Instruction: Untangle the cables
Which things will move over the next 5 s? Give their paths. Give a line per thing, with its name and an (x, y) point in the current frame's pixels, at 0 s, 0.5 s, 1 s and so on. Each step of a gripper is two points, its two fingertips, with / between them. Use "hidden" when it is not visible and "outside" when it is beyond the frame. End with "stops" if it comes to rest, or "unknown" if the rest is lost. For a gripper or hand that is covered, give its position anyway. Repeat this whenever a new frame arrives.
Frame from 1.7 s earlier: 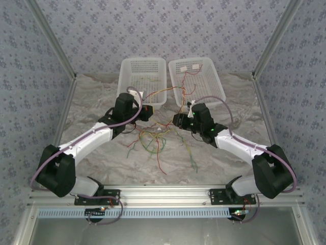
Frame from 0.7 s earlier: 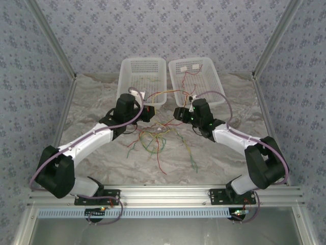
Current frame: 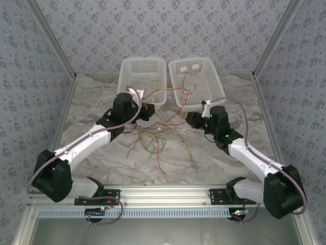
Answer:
red cable: (176, 97) (178, 103) (180, 110) (180, 114) (178, 114) (181, 112) (180, 109) (181, 108) (187, 107) (194, 111) (201, 116)
yellow cable: (169, 100) (171, 105) (173, 109) (173, 112) (172, 111) (173, 111) (173, 110) (167, 107) (174, 105) (180, 108) (185, 112)
green cable: (176, 96) (178, 101) (180, 107) (180, 110) (179, 110) (181, 109) (181, 107) (185, 108) (194, 106) (201, 112) (208, 120)
robot's left gripper: (155, 106)/(156, 106) (161, 108)/(161, 108) (162, 110)/(162, 110) (163, 110)/(163, 110) (161, 108)/(162, 109) (160, 107)/(160, 107) (161, 107)/(161, 107) (144, 103)/(144, 103) (144, 110)/(144, 111) (176, 128)/(176, 128) (180, 127)/(181, 127)
robot's right gripper: (186, 114)/(189, 115) (187, 116)/(193, 113) (172, 134)/(174, 126) (166, 143)/(167, 133) (167, 147)/(168, 137) (172, 143)/(178, 133) (176, 135)/(178, 133) (205, 117)/(206, 117) (213, 116)/(213, 116) (203, 118)/(206, 118) (206, 118)/(217, 123)

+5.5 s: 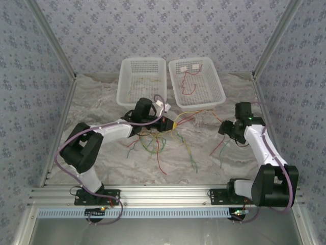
red cable: (209, 121) (206, 122) (203, 122) (201, 122) (202, 111) (200, 101) (189, 99) (194, 96) (209, 92) (224, 88) (230, 86)
yellow cable: (190, 115) (186, 116) (182, 116) (183, 114) (184, 108) (178, 102) (148, 95) (133, 89) (127, 82) (121, 76) (123, 70)
green cable: (215, 129) (211, 129) (206, 130) (204, 128) (200, 114) (191, 99) (163, 95) (148, 91) (142, 85) (136, 80) (137, 78)
robot's left gripper: (176, 125)/(176, 125) (170, 123)/(170, 123) (173, 122)/(173, 122) (176, 120)/(176, 120) (177, 120)/(177, 120) (168, 115)/(168, 115) (118, 91)/(118, 91) (111, 88)/(112, 88) (79, 84)/(79, 84) (79, 79)/(79, 79) (86, 65)/(87, 65)
robot's right gripper: (223, 132)/(236, 138) (209, 115)/(215, 120) (181, 118)/(185, 122) (177, 113)/(181, 118) (173, 105)/(178, 111) (173, 109)/(173, 110) (185, 100)/(186, 100) (202, 93)/(203, 93) (238, 83)/(238, 83) (239, 83)/(239, 83) (236, 80)/(236, 80)

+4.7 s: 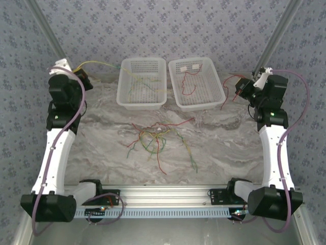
red cable: (230, 86) (230, 85) (230, 86) (229, 87) (229, 88) (220, 72) (202, 61) (188, 71) (185, 75) stops
yellow cable: (118, 73) (127, 68) (131, 70) (134, 73) (143, 73) (151, 72) (152, 73) stops
green cable: (133, 78) (140, 78) (139, 79) (137, 81) (145, 80) (153, 78) (155, 77) (154, 79) (156, 78) stops
robot's left gripper: (80, 70)/(81, 70) (81, 60)/(81, 60) (77, 57)/(78, 57) (70, 63)/(71, 63) (132, 67)/(133, 67) (130, 86)/(130, 86) (136, 95)/(136, 95) (134, 99)/(134, 99) (131, 94)/(131, 94) (138, 94)/(139, 94) (129, 80)/(138, 80)
robot's right gripper: (238, 81)/(239, 81) (235, 80)/(235, 81) (234, 81)/(235, 81) (234, 81)/(235, 81) (231, 82)/(232, 82) (231, 68)/(231, 68) (213, 48)/(213, 48) (196, 67)/(196, 67) (187, 81)/(188, 81) (189, 81)/(189, 82) (194, 75)/(200, 77)

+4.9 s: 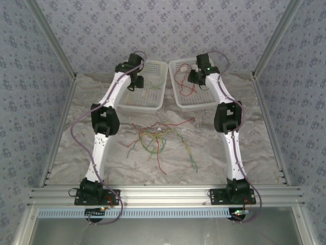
yellow cable: (178, 140) (178, 140) (178, 140) (178, 140) (178, 140) (178, 140) (178, 140) (178, 140) (178, 140) (177, 137) (175, 129)
green cable: (186, 148) (186, 148) (186, 148) (186, 148) (186, 148) (186, 148) (186, 148) (186, 148) (186, 148) (185, 144) (183, 133)
robot's left gripper: (131, 85)/(139, 85) (130, 83)/(136, 83) (92, 93)/(101, 90) (101, 111)/(106, 109) (112, 111)/(116, 109) (115, 109)/(118, 107) (102, 112)/(111, 108) (119, 113)/(129, 111) (141, 139)/(151, 140) (137, 136)/(147, 137) (124, 127)/(137, 126)
robot's right gripper: (191, 79)/(196, 80) (199, 70)/(207, 71) (227, 78)/(234, 82) (227, 90)/(233, 93) (218, 92)/(224, 94) (218, 89)/(223, 92) (216, 89)/(223, 92) (195, 99)/(204, 99) (181, 142)/(189, 140) (183, 139)/(183, 139) (181, 121)/(181, 121)

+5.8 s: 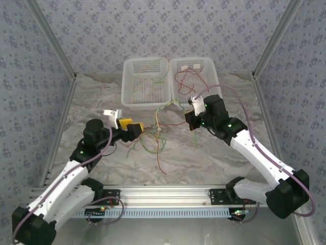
yellow cable: (172, 115) (172, 115) (170, 115) (164, 112) (166, 109) (168, 107) (169, 106) (173, 104) (179, 101) (186, 98) (194, 91)
green cable: (179, 115) (179, 115) (178, 115) (172, 111) (172, 107) (175, 106) (177, 104) (179, 103) (182, 104) (186, 104) (194, 99)
robot's left gripper: (132, 120)/(143, 124) (150, 121)/(156, 126) (155, 124)/(155, 124) (154, 119)/(154, 119) (158, 116)/(158, 116) (161, 115)/(161, 115) (161, 113)/(161, 113) (160, 114)/(160, 114) (134, 112)/(134, 112) (127, 105)/(127, 105) (97, 99)/(102, 97)
robot's right gripper: (185, 115)/(186, 115) (186, 115)/(186, 115) (184, 115)/(185, 115) (179, 119)/(188, 115) (156, 130)/(161, 126) (152, 133)/(159, 124) (150, 127)/(158, 118) (152, 118)/(155, 116) (167, 116)/(167, 116) (187, 103)/(188, 102) (213, 92)/(213, 92)

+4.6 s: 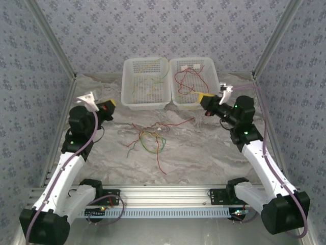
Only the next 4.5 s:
yellow cable: (187, 97) (190, 93) (174, 103) (175, 108) (171, 106) (171, 105) (173, 104) (190, 100) (241, 90) (237, 87)
green cable: (186, 104) (192, 101) (178, 110) (173, 114) (174, 115) (169, 114) (166, 110) (184, 102) (234, 90) (230, 86)
robot's left gripper: (113, 100)/(113, 100) (106, 97)/(116, 95) (145, 97)/(157, 112) (156, 110)/(163, 117) (162, 113)/(173, 117) (174, 113)/(174, 113) (153, 117)/(154, 117) (138, 113)/(138, 113) (105, 98)/(106, 97) (114, 82)/(114, 82)
robot's right gripper: (199, 96)/(199, 96) (211, 93)/(211, 93) (186, 104)/(186, 104) (185, 99)/(185, 99) (179, 99)/(179, 99) (180, 99)/(180, 99) (196, 99)/(196, 99) (220, 95)/(221, 95) (252, 93)/(252, 93) (247, 93)/(247, 93)

